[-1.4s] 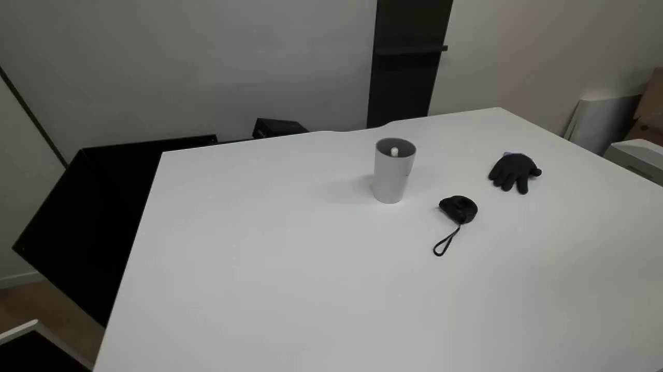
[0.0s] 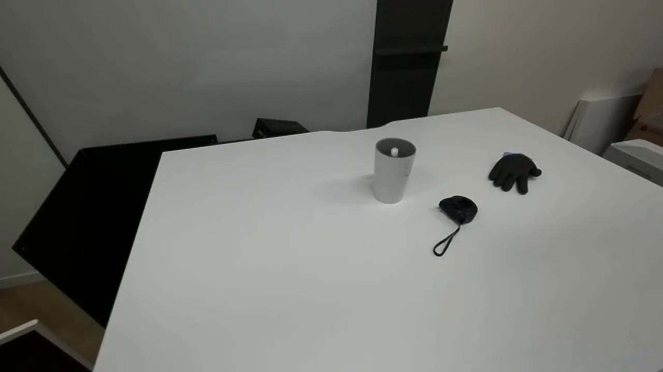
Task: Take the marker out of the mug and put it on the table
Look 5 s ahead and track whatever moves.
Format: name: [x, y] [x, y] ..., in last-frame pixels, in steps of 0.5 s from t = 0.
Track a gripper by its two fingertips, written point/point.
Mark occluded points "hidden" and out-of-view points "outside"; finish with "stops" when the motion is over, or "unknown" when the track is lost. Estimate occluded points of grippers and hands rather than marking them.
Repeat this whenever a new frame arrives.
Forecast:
gripper: outside outside/[653, 5] [603, 49]/[553, 57] [534, 57]/[497, 79] [476, 81]/[446, 108] [454, 98]/[425, 126] [455, 98]/[427, 127] [449, 108]/[424, 138] [424, 110]/[402, 139] [409, 120]/[388, 150] [405, 128]/[384, 157]

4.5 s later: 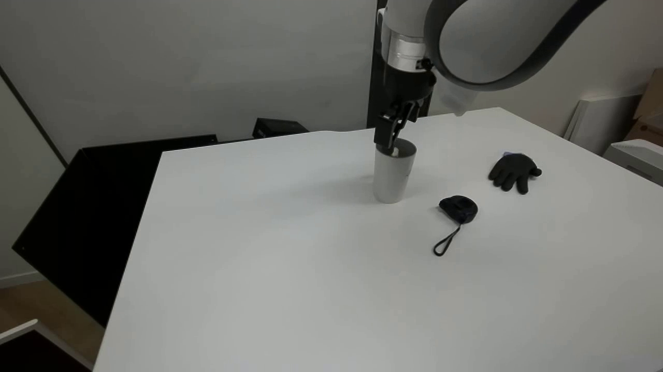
black and white marker: [391, 174] [391, 174] [392, 173] [395, 169] [400, 152] [411, 109] [439, 96] [488, 142] [553, 196] [578, 230] [573, 248]
gripper: [409, 121]/[387, 150] [405, 128]/[384, 157] [402, 136]/[387, 155] [398, 143]/[392, 151] [403, 125]/[395, 132] [410, 76]/[401, 82] [441, 62]/[432, 68] [489, 109]/[480, 114] [550, 161]/[541, 164] [582, 197]/[573, 198] [571, 213]/[562, 214]

